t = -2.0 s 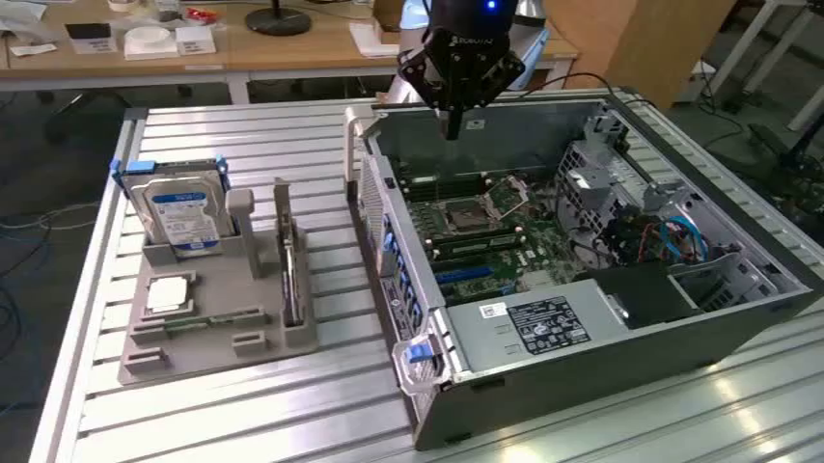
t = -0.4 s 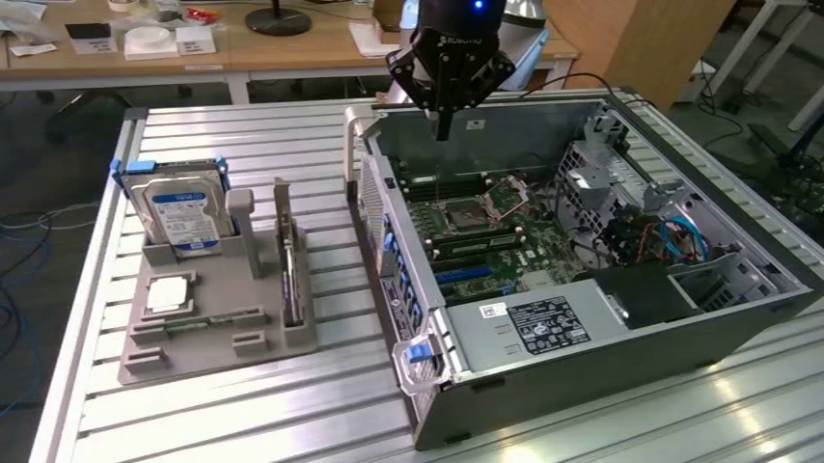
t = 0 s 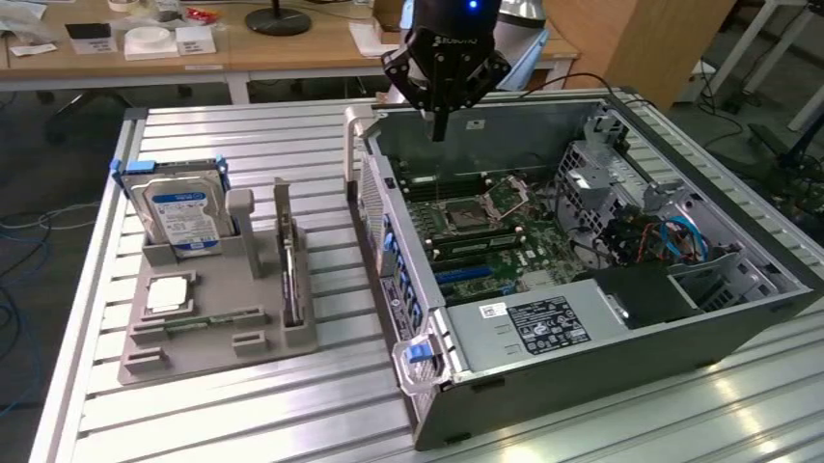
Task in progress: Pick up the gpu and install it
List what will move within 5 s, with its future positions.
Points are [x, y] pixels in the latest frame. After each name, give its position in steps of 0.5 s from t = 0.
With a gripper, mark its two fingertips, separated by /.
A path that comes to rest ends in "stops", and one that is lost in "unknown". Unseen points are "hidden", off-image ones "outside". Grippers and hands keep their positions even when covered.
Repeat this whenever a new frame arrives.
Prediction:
gripper: [435, 138]/[435, 138] [430, 138]/[430, 138] [426, 138]/[426, 138] [422, 139]/[422, 139] [418, 139]/[417, 139] [415, 139]/[414, 139] [411, 140]/[410, 140] [407, 140]/[407, 140] [403, 140]/[403, 141] [399, 141]/[398, 141] [394, 141]/[394, 141]

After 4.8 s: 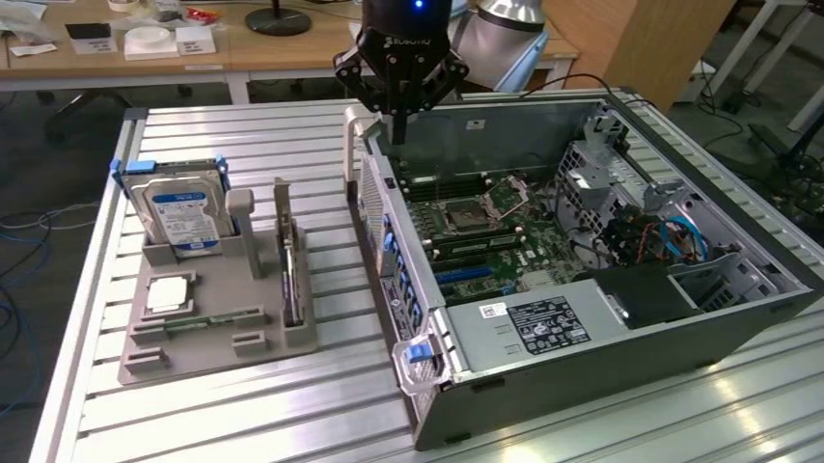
gripper: [396, 141]/[396, 141] [392, 142]/[391, 142] [386, 142]/[386, 142] [381, 143]/[381, 143] [377, 143]/[376, 143] [372, 143]/[372, 144] [368, 144]/[367, 144] [364, 144]/[363, 144] [359, 145]/[359, 145] [355, 145]/[355, 145] [351, 146]/[351, 146]

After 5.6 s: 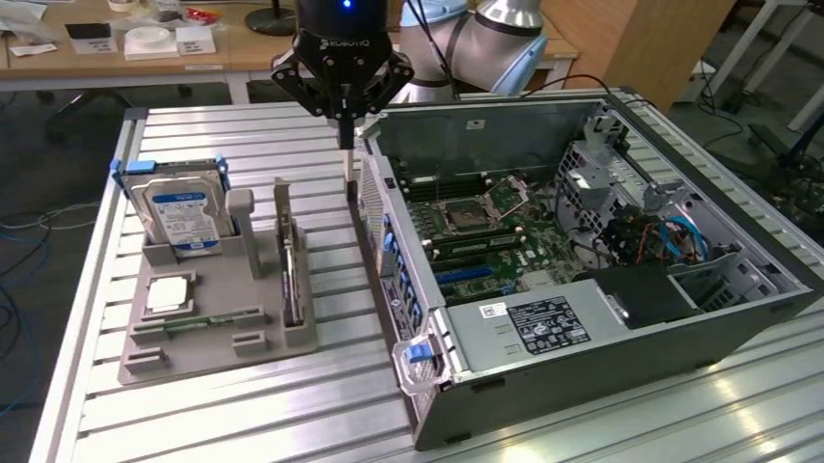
gripper: [346, 146]/[346, 146] [342, 147]/[341, 147] [337, 147]/[336, 147] [331, 148]/[331, 148] [326, 148]/[326, 148] [321, 149]/[320, 149] [315, 149]/[315, 149] [310, 150]/[309, 150] [304, 150]/[303, 150] [298, 151]/[298, 151] [292, 152]/[292, 152]

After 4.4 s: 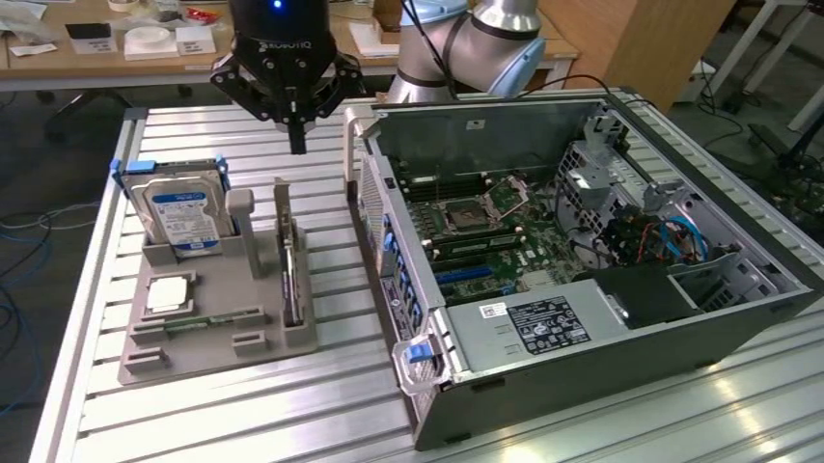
gripper: [299, 151]/[299, 151] [293, 151]/[293, 151] [287, 152]/[287, 152] [281, 153]/[280, 153] [275, 153]/[274, 153] [268, 154]/[268, 154] [260, 155]/[260, 155] [258, 155]/[257, 155] stops

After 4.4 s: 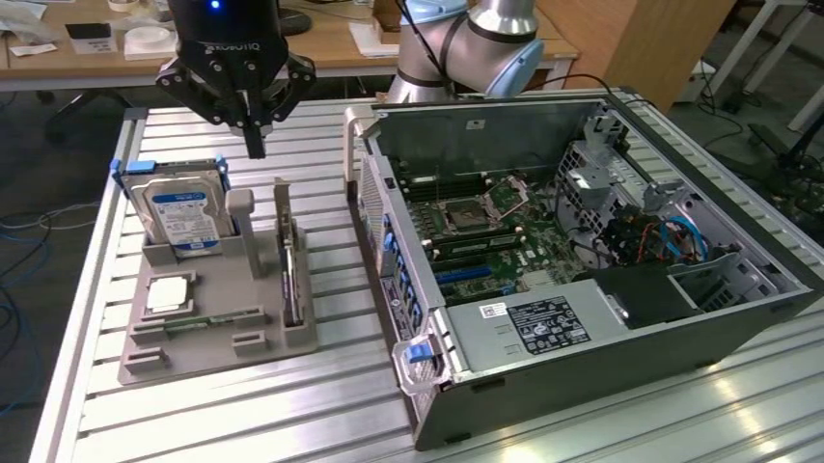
gripper: [258, 155]/[257, 155] [261, 155]/[254, 156] [272, 154]/[242, 156] [281, 152]/[232, 155] [284, 151]/[227, 154] [283, 151]/[225, 155] [283, 151]/[225, 155] [283, 153]/[226, 157] [284, 156]/[226, 160] [284, 160]/[227, 164] [285, 165]/[228, 169]

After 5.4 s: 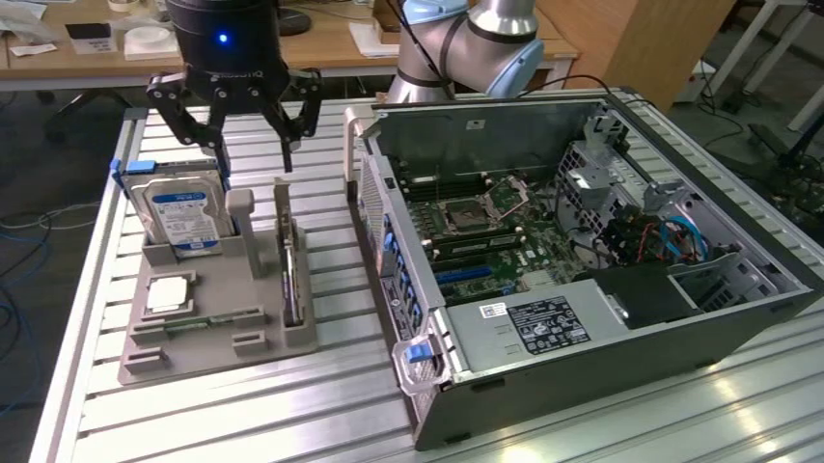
gripper: [285, 168]/[229, 172] [286, 172]/[230, 176] [286, 174]/[231, 178] [288, 180]/[232, 185] [288, 183]/[232, 189] [289, 190]/[234, 198] [291, 201]/[235, 209] [292, 213]/[236, 221] [293, 221]/[237, 230] [294, 228]/[239, 236] [295, 233]/[240, 242]

